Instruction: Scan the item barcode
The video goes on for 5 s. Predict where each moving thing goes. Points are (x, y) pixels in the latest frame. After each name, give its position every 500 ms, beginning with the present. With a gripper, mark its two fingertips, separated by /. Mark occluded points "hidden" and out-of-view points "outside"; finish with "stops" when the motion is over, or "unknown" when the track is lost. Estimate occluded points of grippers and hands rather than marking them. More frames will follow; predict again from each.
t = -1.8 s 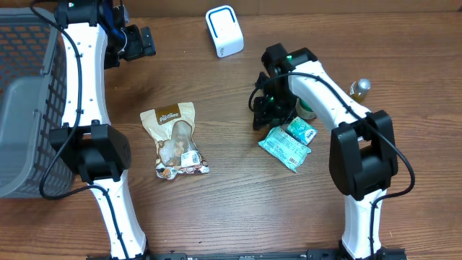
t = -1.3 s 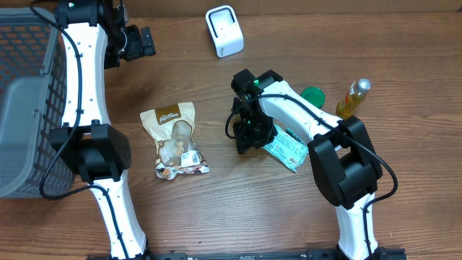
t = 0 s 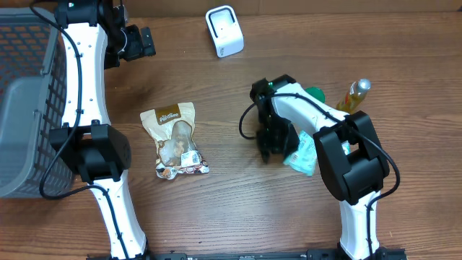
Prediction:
beige and brown snack pouch: (175, 140) (175, 140) (175, 140) (175, 140) (177, 140) (196, 132) (208, 126) stops
robot's left gripper: (121, 66)/(154, 54) (121, 66)/(154, 54) (121, 66)/(154, 54) (121, 66)/(154, 54) (121, 66)/(154, 54) (121, 66)/(154, 54) (121, 66)/(154, 54) (128, 64)/(159, 50) (155, 77)/(155, 77) (161, 107)/(161, 107) (187, 158)/(187, 158)
robot's right gripper: (270, 164)/(286, 160) (259, 145)/(276, 142) (170, 120)/(188, 111) (169, 138)/(197, 122) (175, 136)/(203, 124) (216, 116)/(248, 112) (215, 111)/(245, 101) (214, 109)/(243, 99) (215, 111)/(244, 100) (215, 111)/(243, 100) (211, 104)/(237, 93)

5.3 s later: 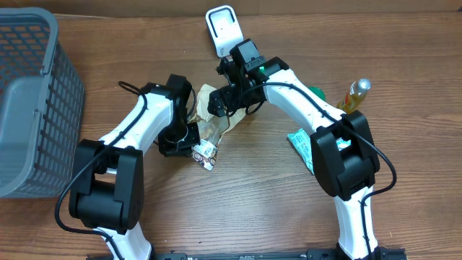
beige and brown snack pouch: (209, 126) (215, 125) (214, 128) (212, 131) (211, 131) (209, 131) (206, 133) (206, 131) (207, 129) (208, 124) (208, 108)
robot's left gripper: (188, 156)/(189, 156) (182, 153)/(182, 153) (176, 127)/(176, 127) (182, 151)/(182, 151) (183, 148)/(183, 148) (182, 146)/(182, 146) (180, 146)/(180, 146) (179, 146)/(180, 146) (179, 147)/(179, 147) (179, 147)/(179, 147) (148, 93)/(150, 92)
robot's right gripper: (211, 111)/(236, 101) (216, 127)/(241, 118) (211, 135)/(235, 131) (206, 104)/(231, 95) (208, 120)/(230, 111) (204, 121)/(228, 116) (198, 123)/(220, 121) (206, 124)/(216, 125) (208, 122)/(215, 123) (212, 118)/(216, 120) (213, 100)/(217, 99)

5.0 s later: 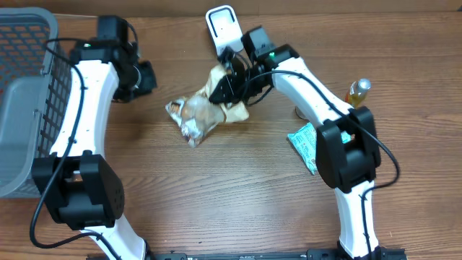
beige and brown snack pouch: (208, 108) (200, 20) (218, 1) (217, 1) (217, 1) (215, 4) (213, 9) (213, 13) (214, 14) (232, 79) (246, 132)
robot's left gripper: (148, 93)/(150, 92) (118, 87)/(150, 73) stops
robot's right gripper: (213, 100)/(217, 99) (215, 21)/(220, 16) outside outside (226, 10)/(229, 5) (219, 20)/(223, 16) (214, 28)/(217, 24) (212, 29)/(216, 25) (222, 23)/(226, 20) (244, 90)/(248, 89) (244, 130)/(248, 129)

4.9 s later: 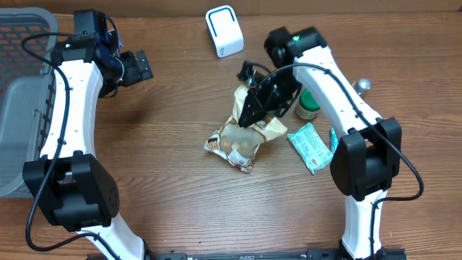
beige and brown snack pouch: (246, 131) (243, 137) (242, 140) (235, 140) (229, 140) stops
robot's right gripper: (243, 125)/(247, 124) (244, 120)/(259, 111) (257, 125)/(290, 124) (275, 144)/(277, 144) (249, 127)/(259, 127) (246, 116)/(277, 115) (244, 111)/(275, 111) (244, 110)/(275, 109) (268, 63)/(311, 59) (354, 112)/(410, 107) (360, 164)/(404, 166)

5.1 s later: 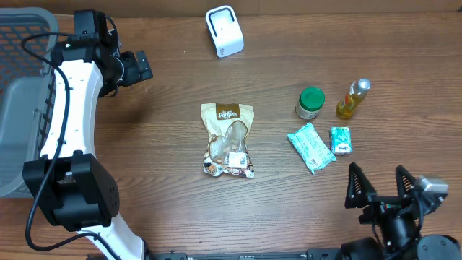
robot's left gripper: (118, 87)/(150, 73) (118, 87)/(150, 73) (118, 87)/(150, 73) (118, 87)/(150, 73) (118, 87)/(150, 73) (118, 87)/(150, 73) (118, 87)/(150, 73) (102, 72)/(138, 58) (24, 108)/(84, 96) (63, 155)/(114, 141) (76, 165)/(124, 156)
robot's right gripper: (354, 166)/(396, 167) (344, 143)/(382, 138) (331, 141)/(366, 136) (320, 147)/(355, 144) (316, 151)/(355, 142) stops

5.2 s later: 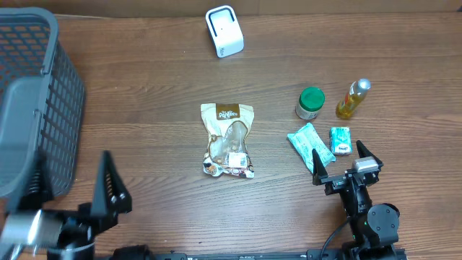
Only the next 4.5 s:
robot's left gripper: (45, 150)/(102, 147) (41, 166)/(106, 168) (91, 149)/(132, 140) (104, 157)/(142, 149) (112, 155)/(152, 152) stops

